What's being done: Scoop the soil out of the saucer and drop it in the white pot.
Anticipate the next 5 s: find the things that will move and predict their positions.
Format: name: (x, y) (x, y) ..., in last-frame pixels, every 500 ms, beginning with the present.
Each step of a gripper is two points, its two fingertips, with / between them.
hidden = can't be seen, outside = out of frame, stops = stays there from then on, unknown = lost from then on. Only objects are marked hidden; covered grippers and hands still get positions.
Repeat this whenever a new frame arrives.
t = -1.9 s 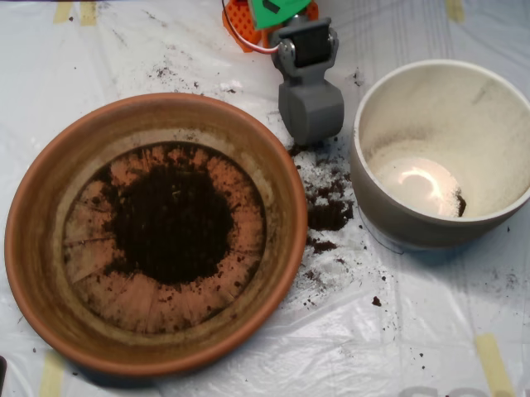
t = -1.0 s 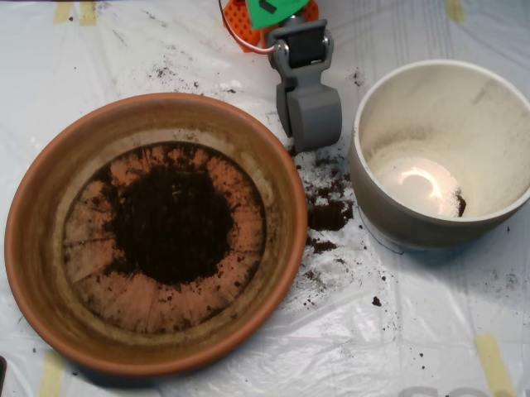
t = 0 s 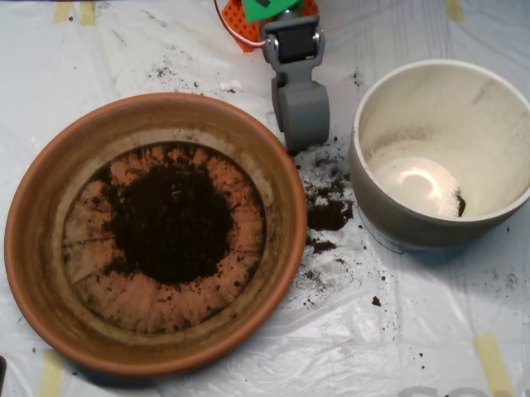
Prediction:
gripper: (305, 139)/(308, 141) (291, 126)/(292, 126) (239, 153)/(227, 164) (208, 175)/(182, 203) (196, 182)/(164, 219) (168, 187)/(117, 228) (161, 202)/(117, 240) (155, 208)/(151, 212) (170, 203)/(168, 205) (190, 180)/(189, 182) (285, 148)/(285, 150)

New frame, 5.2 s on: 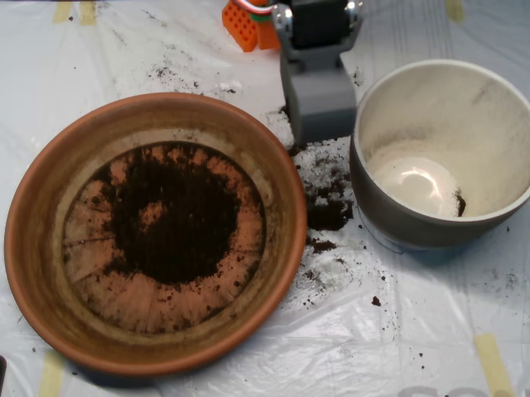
dark potting soil: (172, 218) (172, 218) (172, 218) (172, 218) (172, 218) (172, 218) (172, 218) (172, 219) (173, 219) (179, 220) (183, 219)
gripper: (319, 132)/(319, 133) (436, 121)/(439, 122) (447, 118)/(509, 142) (449, 111)/(518, 140) (292, 162)/(277, 207) (193, 188)/(151, 240) (184, 196)/(142, 252) (192, 185)/(149, 253) (184, 204)/(143, 265) (202, 212)/(199, 218) (208, 203)/(207, 204)

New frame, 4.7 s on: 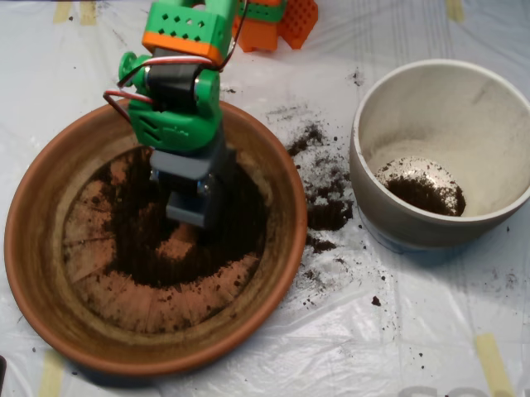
gripper: (204, 209)/(204, 209) (211, 194)/(211, 195) (246, 167)/(245, 167) (363, 114)/(364, 115) (449, 107)/(470, 115) (449, 97)/outside (447, 98)/(527, 129) (297, 133)/(291, 184) (171, 172)/(125, 228) (151, 173)/(111, 225) (146, 174)/(114, 216)

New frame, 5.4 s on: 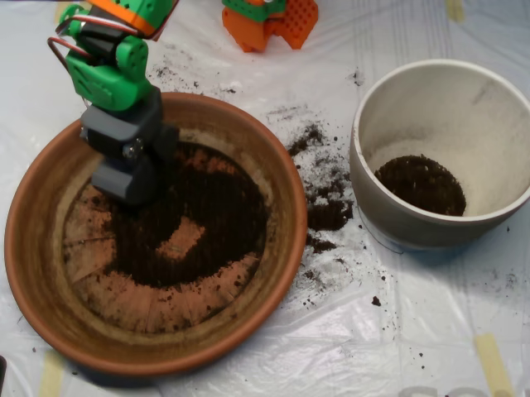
gripper: (140, 181)/(131, 191) (180, 174)/(180, 174) (233, 128)/(233, 128) (340, 78)/(340, 78) (411, 80)/(411, 80) (440, 65)/(440, 65) (437, 90)/(438, 90) (435, 83)/(528, 112) (411, 83)/(481, 117) (269, 128)/(266, 183) (220, 163)/(214, 224)

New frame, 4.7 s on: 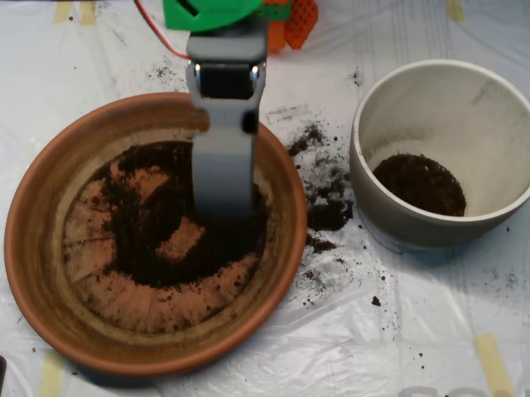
gripper: (237, 149)/(226, 208) (215, 173)/(214, 235) (234, 188)/(250, 248) (234, 182)/(246, 242) (234, 208)/(244, 256) (245, 188)/(245, 189) (259, 176)/(259, 176) (274, 147)/(274, 147) (384, 84)/(384, 84) (434, 120)/(454, 125) (437, 108)/outside

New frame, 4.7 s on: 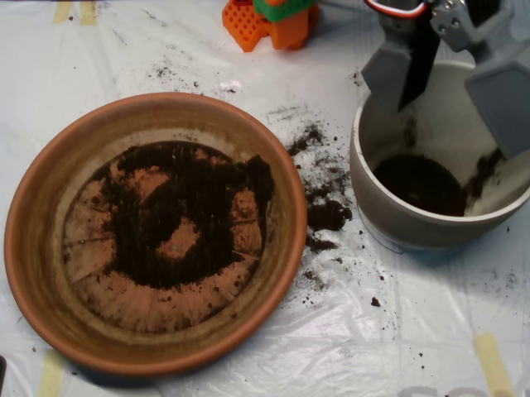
gripper: (438, 110)/(524, 132) (426, 111)/(511, 140) (299, 127)/(318, 175) (207, 158)/(202, 219) (191, 173)/(202, 248) (205, 185)/(228, 264) (207, 191)/(226, 251) (199, 194)/(212, 233) (201, 193)/(202, 196) (213, 175)/(213, 176) (259, 127)/(259, 127)

